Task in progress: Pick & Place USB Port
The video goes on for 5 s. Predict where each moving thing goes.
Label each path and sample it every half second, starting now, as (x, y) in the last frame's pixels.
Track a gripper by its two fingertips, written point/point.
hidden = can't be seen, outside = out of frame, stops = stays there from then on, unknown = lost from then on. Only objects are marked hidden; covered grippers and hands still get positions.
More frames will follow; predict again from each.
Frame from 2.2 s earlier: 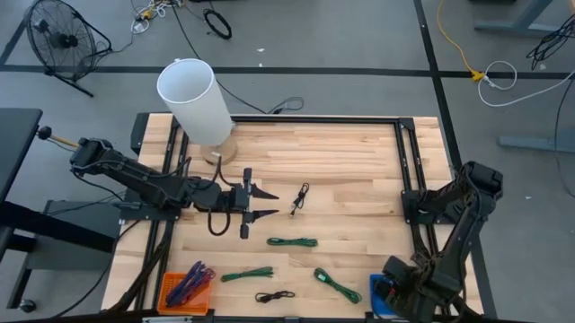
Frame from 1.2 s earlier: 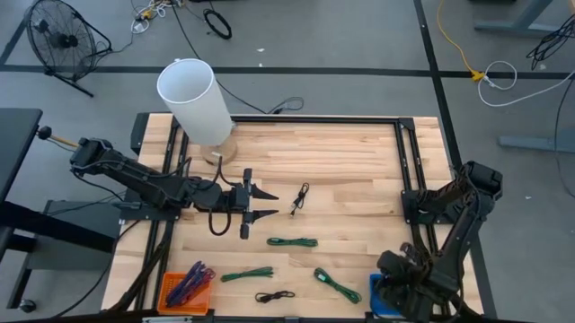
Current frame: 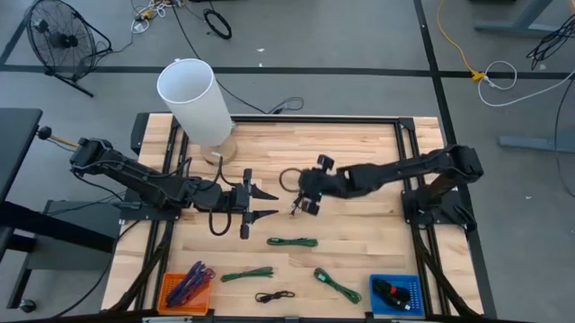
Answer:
black USB cable: (300, 198) (300, 198) (300, 198) (300, 198) (300, 198) (310, 206) (323, 216) (353, 247) (374, 285) (389, 297) (400, 300)
robot's right gripper: (300, 189)/(303, 180) (306, 185)/(309, 178) (306, 186)/(309, 179) (305, 186)/(308, 179) (303, 185)/(306, 180) (304, 183)/(304, 183) (317, 194)/(317, 194) (351, 226)/(351, 226) (364, 260)/(364, 260) (380, 278)/(380, 278) (408, 277)/(408, 277)

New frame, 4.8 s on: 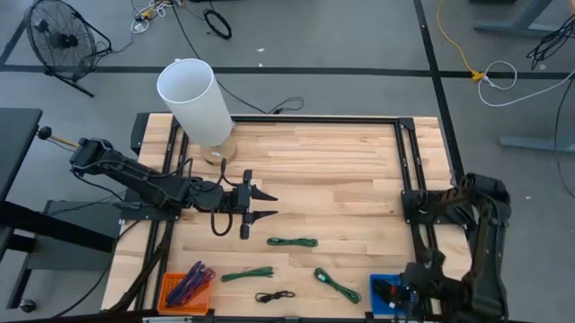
green cable bundle: (337, 285) (337, 285) (337, 285) (337, 285) (337, 285) (337, 285) (337, 285) (337, 285) (336, 286) (333, 256) (318, 213)
robot's right gripper: (400, 275)/(400, 275) (416, 273)/(416, 273) (414, 283)/(415, 283) (411, 283)/(414, 280) (380, 271)/(384, 264) (346, 277)/(350, 267) (339, 285)/(345, 272) (332, 290)/(337, 275) (333, 285)/(333, 284) (334, 255)/(334, 255) (314, 204)/(314, 204)

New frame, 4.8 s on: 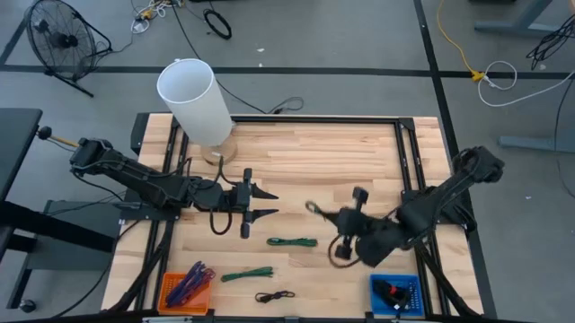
green cable bundle: (329, 218) (303, 205) (279, 201) (273, 201) (249, 225) (224, 249) (199, 273) (196, 276) (193, 279) (190, 282) (189, 283)
robot's left gripper: (279, 198)/(278, 210) (280, 197)/(279, 209) (280, 196)/(279, 208) (279, 202)/(279, 204) (278, 208)/(278, 210) (245, 245)/(245, 246) (204, 280)/(204, 281) (192, 291)/(193, 292) (180, 293)/(181, 295) (180, 290)/(180, 292) (179, 294)/(180, 297)
robot's right gripper: (325, 217)/(325, 217) (296, 200)/(296, 200) (274, 200)/(274, 200) (269, 199)/(269, 199) (271, 204)/(272, 198) (310, 192)/(313, 180) (314, 189)/(318, 177) (315, 189)/(319, 177) (318, 188)/(322, 177) (313, 186)/(317, 175) (312, 183)/(317, 173)

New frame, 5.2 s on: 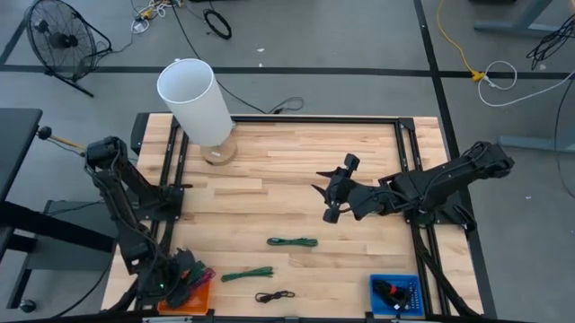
green cable bundle: (189, 284) (189, 285) (196, 286) (197, 289) (200, 293) stops
robot's left gripper: (177, 291)/(179, 294) (182, 291)/(183, 295) (187, 291)/(188, 295) (178, 283)/(180, 286) (185, 293)/(186, 296) (205, 279)/(206, 283) (246, 249)/(245, 253) (270, 238)/(269, 242) (285, 240)/(284, 245) (284, 238)/(284, 242) (285, 238)/(284, 247)
robot's right gripper: (312, 184)/(316, 173) (311, 187)/(316, 176) (311, 189)/(315, 177) (311, 191)/(315, 180) (311, 192)/(314, 181) (308, 193)/(312, 182) (307, 194)/(310, 184) (306, 197)/(310, 186) stops

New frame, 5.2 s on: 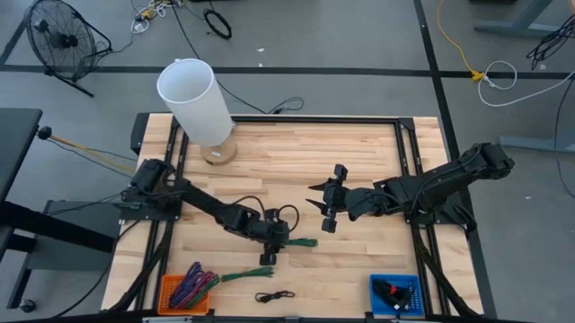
green cable bundle: (293, 242) (293, 241) (293, 238) (277, 244) (251, 255) (205, 275) (191, 280) (190, 282) stops
robot's left gripper: (285, 237)/(284, 247) (286, 236)/(285, 245) (285, 238)/(285, 244) (282, 242)/(283, 244) (242, 257)/(242, 259) (194, 280)/(194, 282) (176, 289)/(176, 291) (172, 288)/(174, 293) (178, 289)/(180, 294) (220, 260)/(221, 266) (243, 254)/(243, 260)

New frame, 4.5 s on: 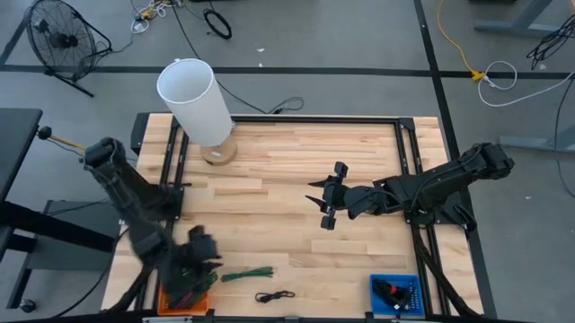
green cable bundle: (248, 274) (248, 274) (248, 274) (248, 274) (248, 274) (248, 271) (246, 268) (214, 278) (191, 283) stops
robot's left gripper: (220, 260)/(221, 266) (243, 254)/(243, 260) (246, 265)/(246, 270) (247, 266)/(247, 275) (247, 268)/(247, 278) (248, 269)/(248, 270) (251, 267)/(251, 268) (216, 281)/(216, 282) (185, 283)/(186, 284) (179, 281)/(180, 282) (179, 282)/(182, 285)

